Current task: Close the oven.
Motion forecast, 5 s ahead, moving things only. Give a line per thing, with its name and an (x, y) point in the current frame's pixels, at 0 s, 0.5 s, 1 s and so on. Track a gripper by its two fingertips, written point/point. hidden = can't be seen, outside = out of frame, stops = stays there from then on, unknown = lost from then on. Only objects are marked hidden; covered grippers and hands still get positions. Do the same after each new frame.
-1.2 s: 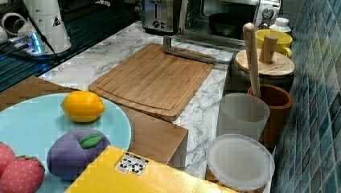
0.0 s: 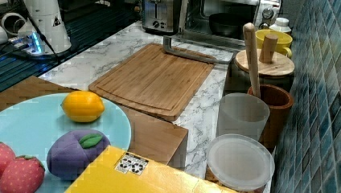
toaster oven glass door: (206, 44) (206, 44) (206, 44) (206, 44) (206, 44) (206, 44) (206, 44) (206, 44) (206, 42) (206, 40) (207, 36)
robot gripper: outside outside (188, 38)/(184, 35) (202, 37)/(199, 35) (198, 48)/(194, 46) (191, 58)/(186, 57) (191, 55)/(186, 54) (190, 53)/(185, 52) (190, 50)/(186, 49) (190, 47)/(186, 46) (190, 45)/(186, 44)

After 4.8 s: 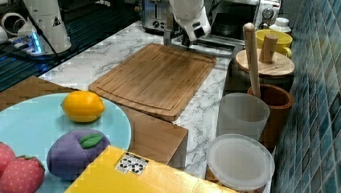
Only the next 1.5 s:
toaster oven glass door: (206, 38) (209, 32) (213, 26) (216, 20)

